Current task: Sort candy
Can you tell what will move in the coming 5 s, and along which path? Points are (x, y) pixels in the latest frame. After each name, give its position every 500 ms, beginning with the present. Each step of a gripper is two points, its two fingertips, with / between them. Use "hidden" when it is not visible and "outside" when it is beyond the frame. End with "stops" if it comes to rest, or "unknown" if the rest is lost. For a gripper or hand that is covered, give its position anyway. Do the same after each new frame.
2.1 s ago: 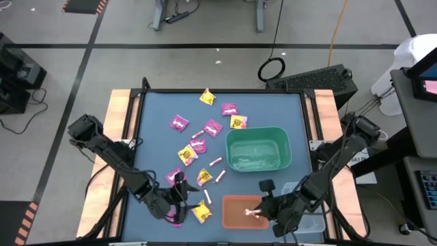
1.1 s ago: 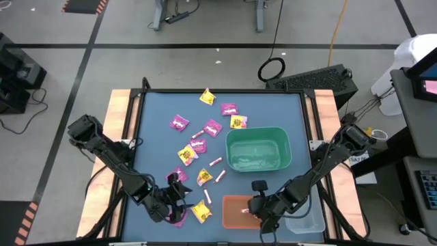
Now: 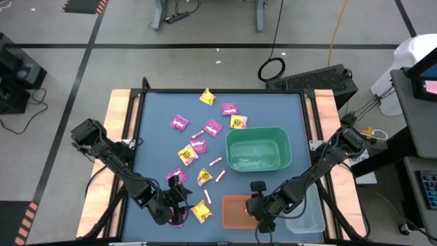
pink and white candy roll: hidden hidden (182, 195) (182, 195) (182, 194) (183, 193) (191, 191) (203, 189) (213, 187) (214, 186) (216, 185)
robot's left gripper: (192, 194)/(194, 207) (190, 197)/(191, 210) (189, 194)/(191, 202) (181, 192)/(183, 200) (182, 192)/(184, 197) (182, 193)/(183, 195) (187, 187)/(188, 189) (202, 183)/(203, 186) (216, 184)/(216, 187) stops
robot's right gripper: (250, 214)/(249, 207) (249, 214)/(247, 206) (246, 216)/(245, 207) (247, 217)/(245, 208) (247, 217)/(245, 208) (247, 217)/(245, 208) (241, 214)/(240, 206) (230, 202)/(230, 193) (224, 189)/(224, 182) stops

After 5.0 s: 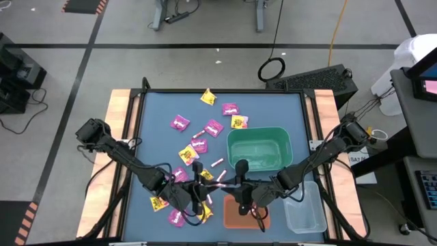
pink and white candy roll: (216, 185) (216, 187) (225, 193) (242, 198) (250, 196) (252, 193) (253, 190) (254, 189) (252, 195) (250, 201) (248, 207)
robot's left gripper: (219, 183)/(219, 186) (219, 182)/(219, 187) (215, 182)/(215, 197) (214, 180)/(215, 195) (215, 181)/(216, 195) (216, 182)/(216, 197) (216, 182)/(216, 197) (216, 181)/(217, 196) (216, 180)/(217, 195) (215, 179)/(217, 194) (214, 179)/(214, 193)
robot's right gripper: (222, 188)/(221, 183) (221, 187)/(221, 185) (228, 194)/(228, 192) (248, 199)/(248, 197) (253, 196)/(253, 193) (253, 192)/(253, 189) (257, 190)/(256, 188) (258, 190)/(257, 188) (252, 207)/(252, 204) (249, 210)/(248, 208) (248, 210)/(247, 206)

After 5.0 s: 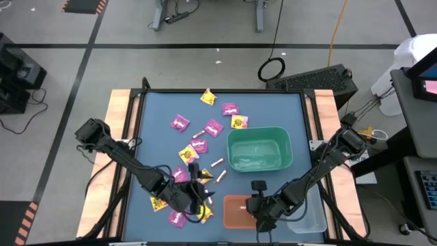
pink and white candy roll: (208, 197) (208, 197) (208, 197) (208, 197) (209, 197) (210, 198) (212, 194) (213, 188) (215, 183) stops
robot's left gripper: (214, 179)/(214, 193) (207, 185)/(204, 198) (211, 190)/(207, 199) (210, 192)/(207, 199) (209, 191)/(205, 198) (208, 194)/(206, 196) (209, 191)/(208, 193) (209, 182)/(208, 184) (213, 181)/(213, 184) stops
robot's right gripper: (248, 210)/(247, 206) (249, 213)/(248, 205) (251, 217)/(249, 208) (251, 217)/(249, 208) (250, 217)/(249, 208) (250, 217)/(249, 208) (243, 213)/(242, 204) (231, 198)/(232, 187) (223, 194)/(223, 182) (220, 189)/(221, 179) (219, 187)/(219, 180)

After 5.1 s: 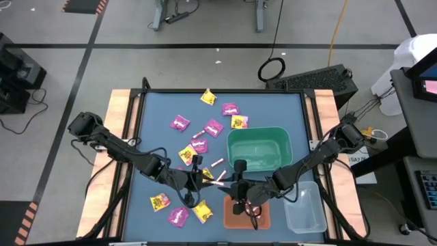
pink and white candy roll: (215, 182) (216, 183) (217, 184) (223, 189) (235, 199) (243, 206) (243, 207) (244, 206) (248, 206) (248, 207) (244, 208)
robot's left gripper: (214, 181)/(213, 184) (214, 181)/(213, 184) (214, 178)/(213, 186) (212, 174)/(211, 188) (210, 174)/(210, 189) (210, 174)/(210, 188) (210, 174)/(210, 188) (209, 173)/(210, 188) (206, 169)/(206, 183) (207, 158)/(207, 171) (208, 153)/(210, 166)
robot's right gripper: (218, 186)/(219, 181) (218, 185)/(218, 182) (217, 185)/(218, 183) (225, 192)/(225, 189) (240, 198)/(240, 196) (245, 206)/(244, 204) (244, 206)/(244, 205) (244, 208)/(244, 206) (251, 210)/(251, 208) stops

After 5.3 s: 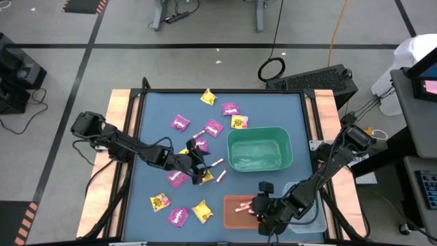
pink and white candy roll: (217, 163) (217, 163) (217, 163) (217, 164) (216, 162) (210, 168) (208, 174) (207, 180) (206, 185) stops
robot's left gripper: (211, 155)/(213, 167) (216, 153)/(219, 165) (217, 158)/(220, 169) (218, 162)/(219, 166) (218, 160)/(218, 163) (211, 165)/(212, 169) (210, 180)/(210, 184) (209, 185)/(208, 188) (209, 185)/(208, 188) (209, 184)/(208, 188) (210, 181)/(209, 187)
robot's right gripper: (250, 213)/(250, 206) (250, 214)/(250, 205) (250, 214)/(250, 205) (250, 214)/(250, 205) (248, 210)/(248, 202) (233, 195)/(234, 186) (217, 194)/(218, 184) (214, 189)/(214, 182) (212, 189)/(212, 183) stops

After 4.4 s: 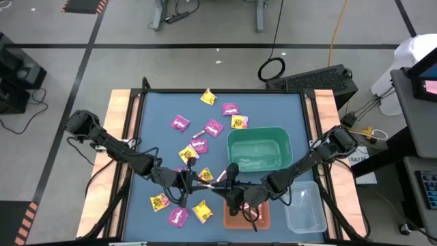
pink and white candy roll: (206, 185) (206, 185) (214, 191) (218, 193) (223, 195) (228, 198) (235, 203) (242, 208) (245, 209) (247, 207) (255, 211)
robot's left gripper: (209, 184)/(208, 188) (210, 182)/(209, 187) (207, 177)/(205, 189) (205, 176)/(203, 188) (205, 176)/(203, 188) (205, 176)/(203, 188) (205, 169)/(204, 181) (206, 153)/(208, 164) (203, 146)/(207, 157) (201, 130)/(205, 139) (197, 128)/(201, 137)
robot's right gripper: (212, 189)/(212, 185) (212, 188)/(212, 186) (220, 193)/(220, 191) (229, 191)/(230, 188) (230, 194)/(231, 191) (235, 203)/(235, 201) (240, 210)/(240, 208) (248, 218)/(248, 215) (249, 208)/(249, 205) (250, 209)/(250, 206) (250, 212)/(250, 204)

